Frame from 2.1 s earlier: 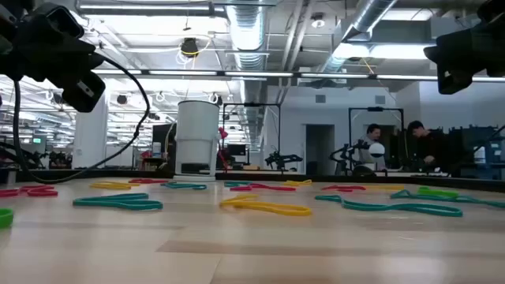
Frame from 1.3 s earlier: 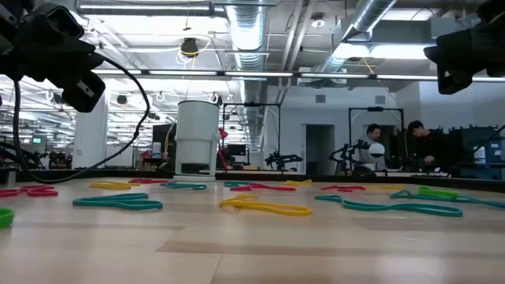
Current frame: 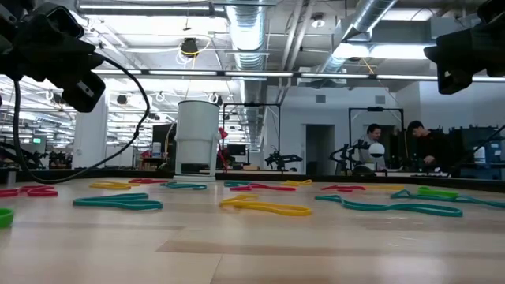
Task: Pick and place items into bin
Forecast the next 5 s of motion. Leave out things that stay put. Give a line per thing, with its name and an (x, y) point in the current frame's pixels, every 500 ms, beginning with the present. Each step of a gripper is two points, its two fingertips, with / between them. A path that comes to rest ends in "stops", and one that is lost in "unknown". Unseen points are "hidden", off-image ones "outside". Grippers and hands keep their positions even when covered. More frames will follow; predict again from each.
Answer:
robot's left gripper: (99, 59)/(93, 52) (99, 59)/(93, 52) (127, 61)/(125, 55) (133, 67)/(132, 63) (132, 77)/(133, 75) (132, 62)/(133, 60) (119, 29)/(117, 25) (122, 55)/(122, 52) (137, 35)/(136, 30) (155, 83)/(155, 82) (126, 140)/(126, 140)
robot's right gripper: (437, 44)/(425, 53) (437, 44)/(425, 53) (437, 44)/(425, 53) (437, 44)/(425, 53) (437, 41)/(425, 48) (428, 5)/(420, 16) outside outside outside (408, 26)/(409, 34) (401, 65)/(402, 72)

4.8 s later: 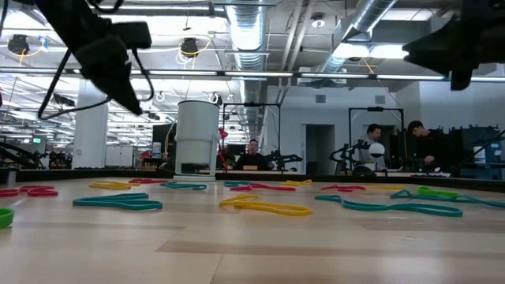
yellow rubber band: (113, 185) (113, 185) (113, 185) (113, 185) (113, 185) (113, 185) (113, 185) (113, 185) (113, 184) (101, 171) (35, 131)
robot's left gripper: (140, 115)/(141, 115) (126, 171)/(126, 171) (123, 185)/(123, 186) (120, 159)/(120, 159) (126, 144)/(126, 144) (118, 164)/(118, 164) (115, 177)/(113, 179) (120, 183)/(117, 186) (119, 188)/(118, 189) (115, 151)/(115, 151) (53, 65)/(53, 65)
robot's right gripper: (402, 50)/(403, 57) (401, 75)/(402, 82) stops

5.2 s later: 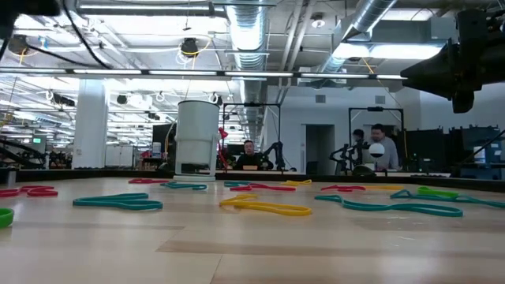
robot's left gripper: outside outside outside outside outside outside outside outside (97, 38)/(92, 38) (94, 46)/(89, 46) (94, 46)/(89, 46)
robot's right gripper: (401, 75)/(402, 82) (401, 75)/(402, 82) (401, 75)/(402, 82) (401, 75)/(402, 82) (401, 74)/(402, 81) (401, 74)/(402, 82) (401, 74)/(403, 80) (384, 22)/(386, 28) (378, 108)/(377, 106) (388, 167)/(387, 166) (391, 190)/(388, 189)

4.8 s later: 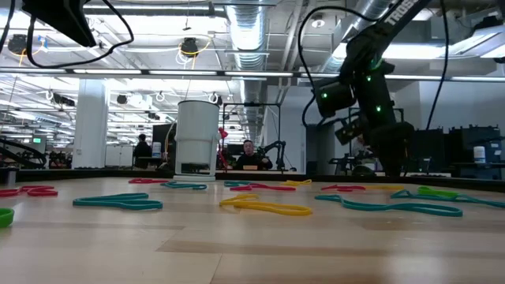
yellow rubber band: (383, 187) (383, 187) (325, 133) (260, 89) (168, 79) (128, 85) (102, 95) (15, 90) (8, 106) hidden hidden
robot's left gripper: (94, 46)/(89, 46) (94, 46)/(89, 46) (108, 37)/(106, 37) (130, 12)/(129, 9) (142, 19)/(140, 18) (142, 29)/(141, 30) (136, 31)/(136, 31) outside outside outside outside
robot's right gripper: (394, 183)/(391, 181) (393, 195)/(391, 193) (371, 162)/(371, 162) (243, 67)/(243, 67) (160, 45)/(160, 45) (136, 42)/(136, 42) (145, 45)/(151, 47) (193, 37)/(198, 41) (194, 33)/(199, 37) (197, 40)/(201, 44) (201, 49)/(205, 53)

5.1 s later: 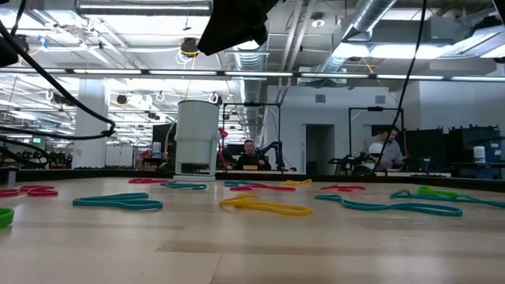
robot's left gripper: outside outside outside (129, 34)/(130, 34) (153, 77)/(152, 77) (156, 79)/(156, 79) (156, 79)/(156, 79) (165, 75)/(164, 73) (184, 65)/(183, 63) stops
robot's right gripper: (201, 49)/(205, 53) (242, 26)/(245, 27) (306, 18)/(307, 19) (297, 122)/(299, 121) (292, 172)/(293, 170) (290, 182)/(292, 180) (289, 183)/(290, 183) (276, 156)/(276, 156) (284, 135)/(285, 134) (294, 183)/(298, 179) (287, 184)/(291, 179)

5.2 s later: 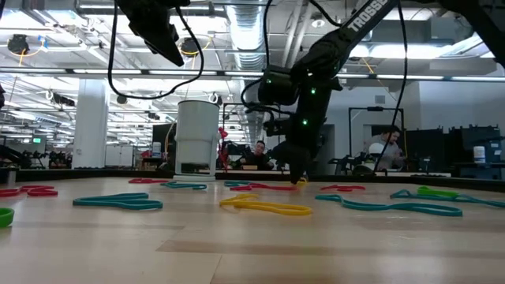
yellow rubber band: (298, 182) (288, 166) (245, 103) (226, 72) (209, 54) (195, 50) (194, 57) (152, 40) hidden hidden hidden
robot's left gripper: (182, 64)/(181, 62) (183, 65)/(182, 64) (201, 41)/(200, 39) (208, 27)/(206, 24) (209, 30)/(206, 25) (208, 35)/(207, 32) (202, 40)/(202, 40) (139, 37)/(139, 37) outside outside outside
robot's right gripper: (293, 181)/(295, 178) (271, 151)/(271, 151) (241, 65)/(241, 65) (213, 24)/(213, 24) (208, 15)/(208, 15) (202, 2)/(202, 2) (202, 4)/(204, 7) (247, 75)/(249, 78) (259, 109)/(261, 111) (259, 114)/(260, 116) (257, 114)/(259, 115)

